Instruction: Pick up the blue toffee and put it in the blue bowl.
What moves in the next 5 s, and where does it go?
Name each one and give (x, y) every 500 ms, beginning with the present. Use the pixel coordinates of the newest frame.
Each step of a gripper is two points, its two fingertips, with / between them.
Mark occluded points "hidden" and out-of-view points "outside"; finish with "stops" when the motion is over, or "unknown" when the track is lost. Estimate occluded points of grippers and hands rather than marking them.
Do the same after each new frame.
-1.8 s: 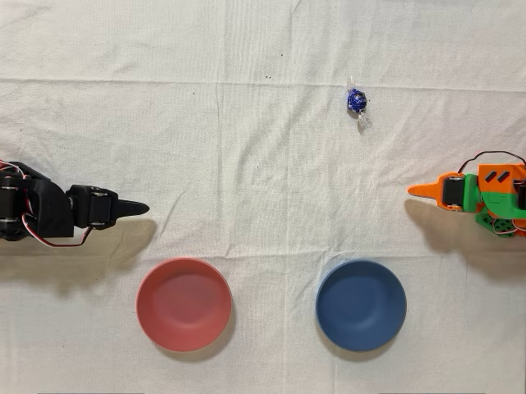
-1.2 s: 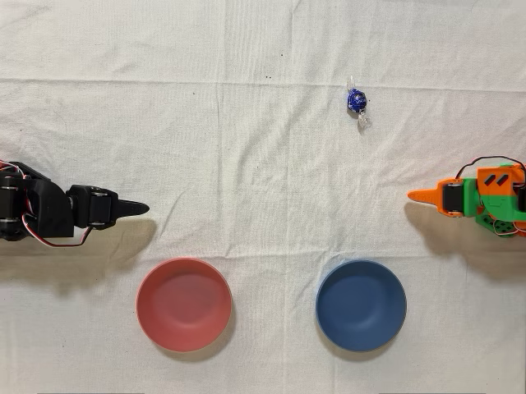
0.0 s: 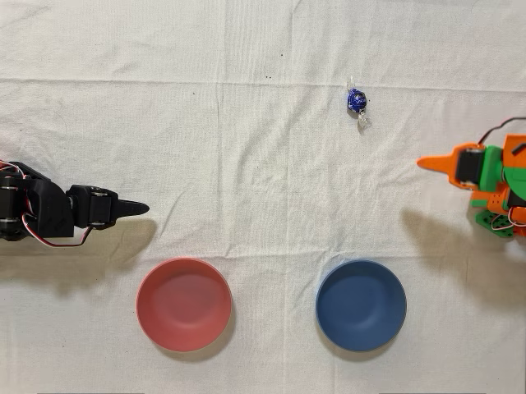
gripper: (407, 161)/(407, 161) (403, 122)/(404, 122) (387, 99)/(393, 101) (380, 105)/(406, 110) (373, 98)/(400, 104) (359, 92)/(385, 97) (351, 93)/(376, 98) (348, 97)/(374, 101) (346, 107)/(370, 110) stops

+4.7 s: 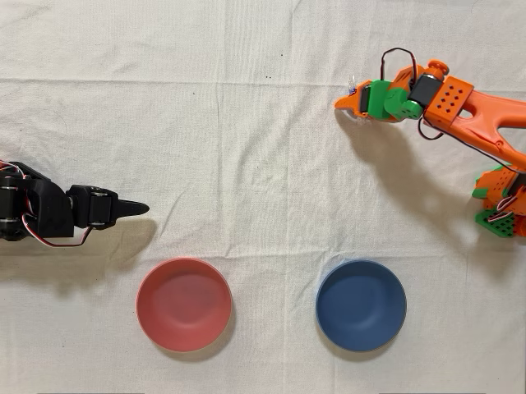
blue wrapped toffee: (357, 100) (357, 100) (357, 100) (358, 109) (360, 123) (362, 173) (375, 256) (373, 280) (368, 289) (362, 298) (355, 304)
gripper: (346, 106)/(370, 109) (346, 100)/(368, 103) (345, 99)/(358, 101) (345, 100)/(358, 101) (347, 122)/(360, 121) (348, 178)/(360, 172) (365, 267)/(373, 254) (381, 325)/(388, 310) (366, 320)/(375, 307) (355, 309)/(364, 296) (356, 310)/(373, 285)

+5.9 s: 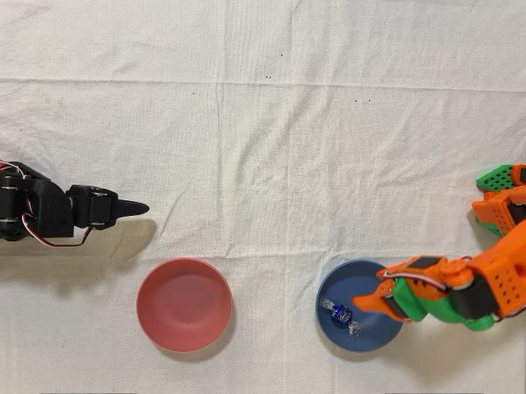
gripper: (363, 293)/(380, 270) (377, 249)/(379, 247) (389, 215)/(389, 215) (394, 208)/(394, 208) (402, 206)/(402, 206) (395, 207)/(395, 207) (396, 203)/(396, 203) stops

